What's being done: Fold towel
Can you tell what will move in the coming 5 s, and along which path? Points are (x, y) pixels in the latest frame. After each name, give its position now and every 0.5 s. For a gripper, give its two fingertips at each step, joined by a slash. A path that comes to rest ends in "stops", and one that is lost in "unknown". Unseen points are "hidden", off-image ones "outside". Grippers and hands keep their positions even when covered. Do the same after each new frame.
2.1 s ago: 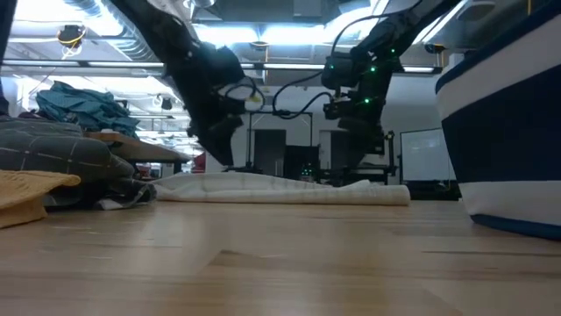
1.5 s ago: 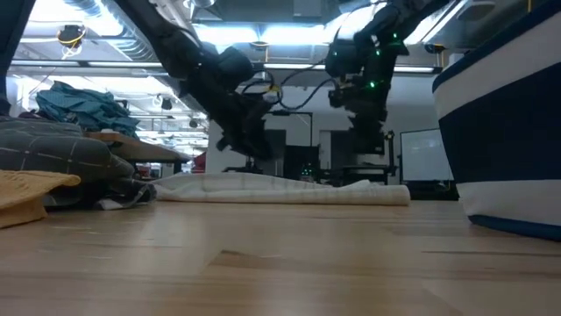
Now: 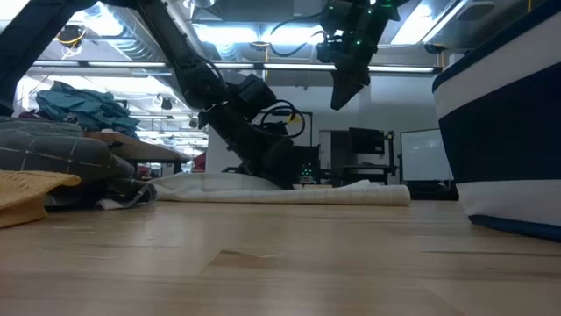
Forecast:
white checked towel: (277, 190) (279, 192) (286, 194) stops
robot's left gripper: (289, 191)/(293, 190) (303, 192)/(304, 192) (307, 200)/(307, 200) (311, 168)/(316, 165) (279, 134)/(285, 130) (210, 165)/(214, 163) (196, 167)/(197, 167) (180, 191)/(180, 191) (184, 192)/(184, 192) (198, 183)/(198, 183) (193, 149)/(193, 149)
robot's right gripper: (332, 109)/(336, 111) (333, 110)/(336, 111) (333, 110)/(336, 111) (333, 110)/(336, 111) (346, 115)/(349, 117) (340, 137)/(344, 139) (344, 150)/(345, 150) (354, 177)/(355, 177) (356, 202)/(356, 202) (311, 205)/(312, 205) (300, 140)/(300, 140)

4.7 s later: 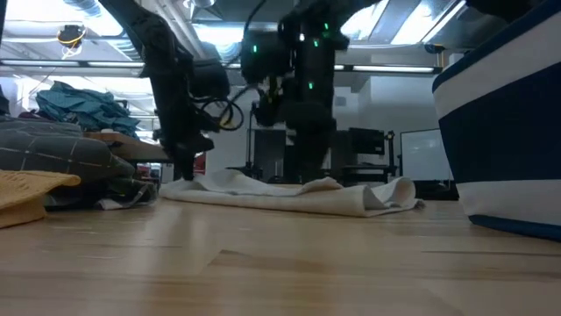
white checked towel: (288, 195) (288, 195) (288, 195) (288, 195) (288, 197) (256, 201) (256, 201) (250, 201) (225, 201) (203, 200) (203, 200)
robot's left gripper: (190, 180)/(190, 180) (198, 135)/(198, 135) (208, 171)/(208, 171) (195, 187)/(195, 187) (203, 183)/(203, 183) (223, 175)/(223, 175) (236, 170)/(236, 170) (206, 186)/(206, 186) (237, 202)/(237, 202) (252, 170)/(253, 170) (197, 113)/(197, 113)
robot's right gripper: (307, 182)/(307, 182) (305, 141)/(305, 141) (311, 147)/(312, 147) (338, 193)/(338, 193) (335, 209)/(336, 209) (298, 207)/(298, 207) (295, 176)/(296, 176) (305, 200)/(305, 200) (314, 207)/(314, 207) (308, 173)/(309, 173) (314, 144)/(314, 144)

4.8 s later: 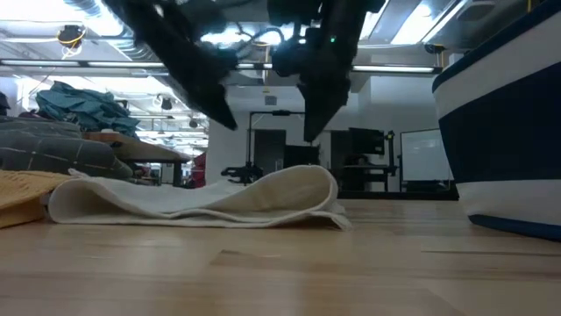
white checked towel: (203, 200) (203, 200) (203, 200) (208, 200) (225, 201) (225, 201) (237, 192) (237, 147) (234, 129) (239, 141) (244, 154)
robot's left gripper: (234, 126)/(234, 126) (157, 115)/(154, 113) (142, 109)/(110, 106) (114, 184)/(73, 189) (148, 201)/(108, 212) (147, 206)/(115, 216) (146, 198)/(145, 198) (130, 130)/(130, 130) (77, 27)/(77, 27) (159, 96)/(159, 96) (168, 116)/(168, 116)
robot's right gripper: (307, 143)/(308, 143) (321, 140)/(321, 145) (370, 127)/(335, 135) (356, 175)/(317, 169) (370, 226)/(328, 216) (373, 235)/(343, 229) (357, 224)/(353, 223) (353, 139)/(352, 139) (358, 67)/(356, 68) (305, 87)/(305, 87) (300, 118)/(300, 118)

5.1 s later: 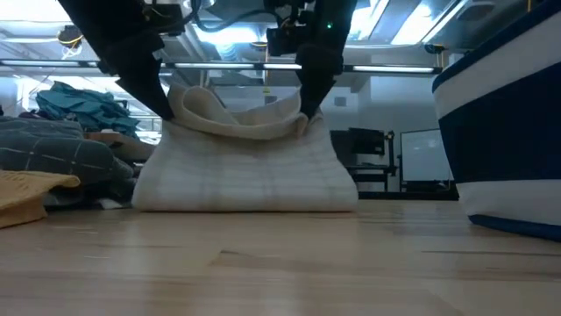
white checked towel: (245, 156) (245, 168) (244, 179) (245, 182) (246, 183) (247, 184) (247, 185) (238, 186) stops
robot's left gripper: (170, 118)/(170, 118) (176, 136)/(180, 140) (175, 142)/(179, 147) (179, 116)/(179, 116) (197, 141)/(197, 141) (204, 162)/(205, 162) (190, 164)/(191, 164) (172, 137)/(172, 137) (181, 135)/(181, 135) (192, 178)/(192, 178) (179, 214)/(179, 214)
robot's right gripper: (303, 123)/(303, 123) (294, 125)/(296, 123) (299, 130)/(301, 131) (298, 130)/(297, 133) (291, 174)/(290, 172) (310, 214)/(307, 210) (310, 216)/(307, 212) (265, 172)/(266, 169) (252, 156)/(253, 154) (267, 177)/(269, 175) (268, 172)/(272, 169)

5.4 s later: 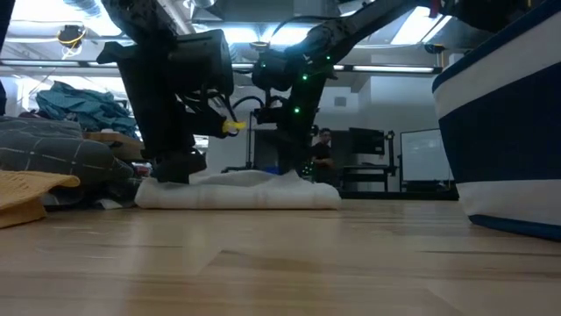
white checked towel: (238, 191) (238, 190) (238, 190) (237, 191) (236, 193) (237, 193) (238, 193) (238, 193) (250, 193) (332, 194) (385, 193)
robot's left gripper: (183, 206)/(183, 206) (201, 161)/(201, 161) (221, 159)/(221, 159) (214, 186)/(214, 186) (188, 187)/(188, 187) (176, 170)/(176, 170) (184, 119)/(184, 119) (176, 96)/(176, 96) stops
robot's right gripper: (282, 174)/(287, 171) (259, 141)/(264, 140) (261, 156)/(266, 157) (276, 184)/(281, 184) (291, 209)/(296, 209) (287, 198)/(292, 197) (264, 148)/(270, 150) (235, 136)/(236, 136) (239, 186)/(240, 186) (348, 207)/(348, 207) (387, 187)/(387, 187)

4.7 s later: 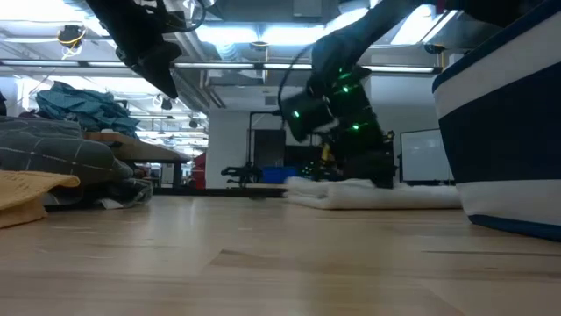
white checked towel: (382, 194) (387, 193) (399, 193) (411, 193) (422, 193) (434, 193) (445, 193) stops
robot's left gripper: (176, 97)/(176, 97) (176, 97)/(176, 97) (176, 97)/(176, 97) (176, 97)/(176, 97) (176, 97)/(176, 97) (176, 97)/(176, 97) (176, 97)/(176, 97) (172, 108)/(171, 107) (156, 127)/(157, 126) (147, 167)/(145, 172) (149, 178)/(148, 182)
robot's right gripper: (394, 201)/(394, 200) (367, 171)/(367, 171) (297, 157)/(297, 157) (313, 193)/(313, 193) (385, 186)/(385, 185) (375, 183)/(375, 183) (339, 139)/(339, 139) (305, 119)/(305, 119) (277, 95)/(277, 95) (275, 91)/(276, 92) (272, 87)/(277, 96)

